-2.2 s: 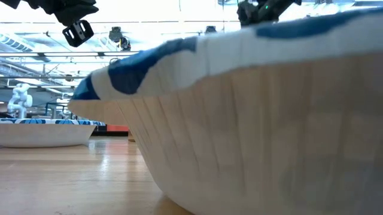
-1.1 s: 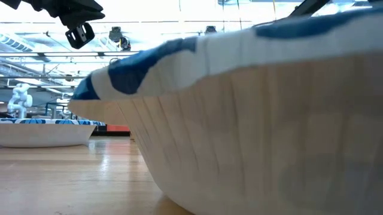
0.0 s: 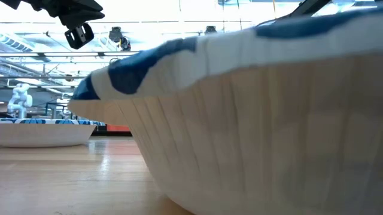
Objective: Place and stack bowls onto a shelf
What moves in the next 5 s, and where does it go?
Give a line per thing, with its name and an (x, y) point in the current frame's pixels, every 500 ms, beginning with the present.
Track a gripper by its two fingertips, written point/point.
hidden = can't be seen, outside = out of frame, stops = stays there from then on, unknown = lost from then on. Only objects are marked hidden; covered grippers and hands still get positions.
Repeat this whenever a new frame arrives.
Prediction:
blue patterned paper bowl: (293, 116) (293, 116) (293, 116) (293, 116) (293, 116) (293, 116) (293, 116) (273, 109) (248, 101) (200, 104) (164, 91)
robot's left gripper: (104, 17)/(102, 11) (104, 17)/(102, 11) (104, 17)/(102, 11) (104, 17)/(102, 11) (100, 13)/(97, 7) (90, 6)/(86, 0) (87, 9)/(83, 3) (83, 10)/(78, 4) stops
robot's right gripper: (252, 108)/(253, 108) (249, 90)/(252, 91) (275, 73)/(277, 74) (312, 51)/(309, 57) (309, 50)/(305, 61) (289, 64)/(284, 81) (298, 104)/(291, 121) (295, 130)/(289, 149) (280, 119)/(274, 141) (267, 121)/(266, 123) (234, 83)/(234, 84)

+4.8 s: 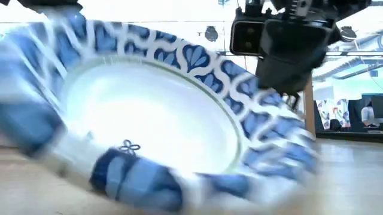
blue patterned paper bowl: (150, 116) (187, 53) (197, 46) (197, 71) (205, 100) (205, 106) (203, 112) (198, 120) (194, 127) stops
robot's left gripper: (80, 9)/(76, 3) (86, 13)/(82, 7) (95, 17)/(93, 12) (102, 21)/(100, 16) stops
robot's right gripper: (246, 105)/(246, 105) (229, 59)/(229, 59) (226, 50)/(226, 50) (221, 71)/(221, 71) (225, 94)/(225, 94) (224, 100)/(224, 100) (221, 108)/(221, 108) (217, 107)/(216, 108) (208, 94)/(208, 95) (196, 95)/(196, 95) (188, 119)/(188, 119)

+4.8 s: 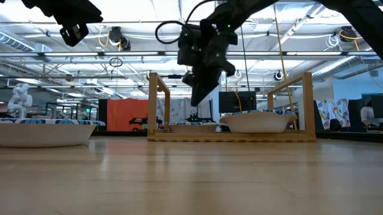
robot's left gripper: (102, 20)/(101, 15) (102, 20)/(101, 15) (102, 20)/(101, 15) (102, 20)/(101, 15) (102, 20)/(101, 15) (102, 21)/(101, 15) (102, 20)/(101, 15) (92, 12)/(90, 6) (80, 5)/outside (20, 49)/(12, 42) (9, 49)/(9, 48)
robot's right gripper: (193, 113)/(193, 113) (192, 127)/(192, 127) (191, 125)/(191, 125) (190, 133)/(190, 133) (194, 140)/(194, 140) (198, 140)/(198, 140) (199, 116)/(199, 116) (207, 48)/(207, 48) (213, 12)/(212, 16) outside outside

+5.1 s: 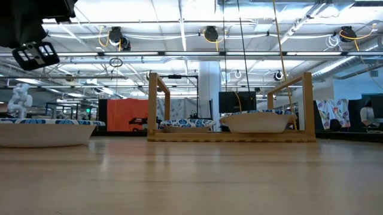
blue patterned paper bowl: (38, 132) (38, 132) (38, 132) (38, 132) (38, 132) (30, 132) (25, 133) stops
robot's left gripper: (13, 45)/(11, 42) (13, 83)/(5, 72) (18, 91)/(6, 82) (21, 106)/(11, 102) (14, 120)/(4, 117) outside (0, 116)/outside (6, 113)/outside (2, 116)/outside (19, 85)/(7, 76) (22, 109)/(17, 103)

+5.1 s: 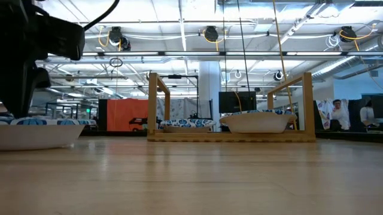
blue patterned paper bowl: (25, 133) (26, 133) (27, 133) (28, 133) (28, 133) (27, 133) (27, 129) (27, 121) (27, 113) stops
robot's left gripper: (20, 116)/(15, 111) (16, 119)/(9, 114) (15, 104)/(7, 100) (17, 112)/(9, 108) (14, 116)/(7, 113) (6, 118)/outside outside outside outside outside outside

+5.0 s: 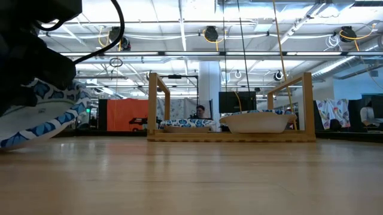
blue patterned paper bowl: (28, 112) (20, 133) (20, 133) (20, 133) (20, 133) (20, 133) (20, 133) (20, 133) (20, 133) stops
robot's left gripper: outside (16, 96)/(16, 96) (24, 90)/(22, 87) (14, 102)/(7, 103) (25, 88)/(27, 85) (20, 91)/(25, 86) (33, 99)/(40, 96) (26, 111)/(33, 108) (20, 122)/(24, 120) (18, 126)/(20, 124) (21, 131)/(23, 130)

